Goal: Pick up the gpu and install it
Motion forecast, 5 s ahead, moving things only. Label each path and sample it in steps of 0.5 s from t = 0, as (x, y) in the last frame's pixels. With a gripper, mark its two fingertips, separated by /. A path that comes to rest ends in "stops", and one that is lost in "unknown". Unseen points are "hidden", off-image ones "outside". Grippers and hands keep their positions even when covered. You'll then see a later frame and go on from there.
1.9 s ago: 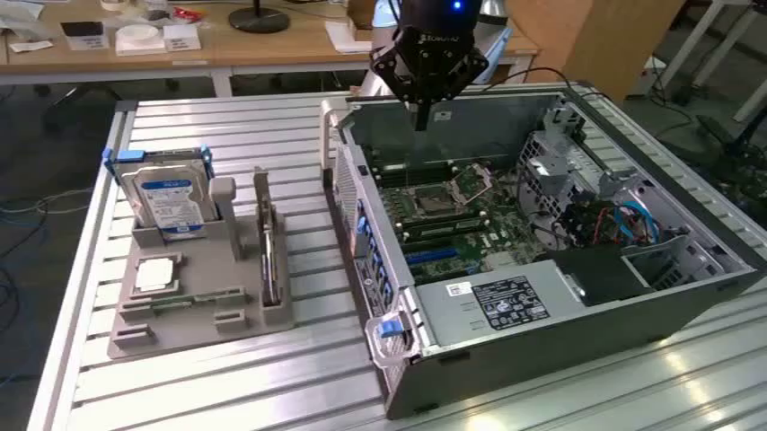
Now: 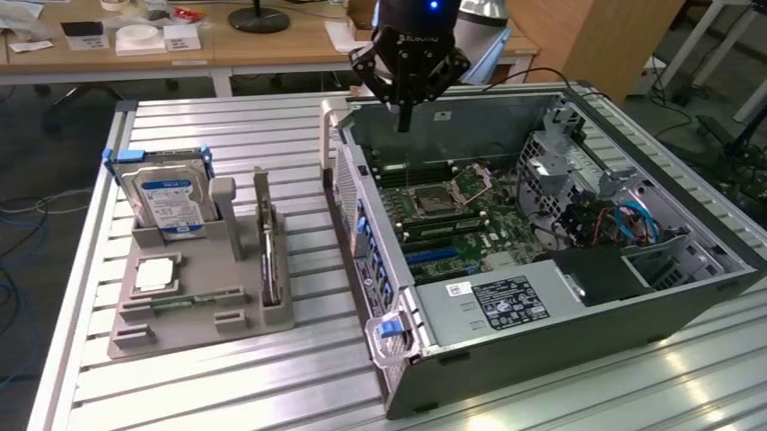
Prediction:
gripper: (399, 128)/(399, 128) (393, 128)/(393, 128) (387, 129)/(387, 129) (382, 129)/(381, 129) (372, 130)/(372, 130) (366, 131)/(366, 131) (360, 131)/(360, 131) (354, 131)/(354, 132) (348, 132)/(348, 132) (342, 133)/(341, 133) (336, 133)/(335, 133)

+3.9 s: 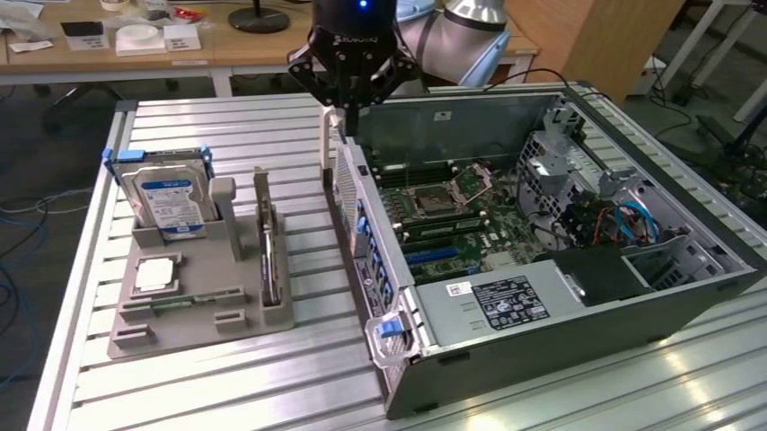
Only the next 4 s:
gripper: (350, 132)/(349, 132) (343, 132)/(343, 133) (337, 133)/(336, 133) (331, 134)/(331, 134) (325, 134)/(324, 134) (319, 135)/(318, 135) (313, 135)/(312, 135) (306, 136)/(306, 136) (300, 136)/(300, 136)

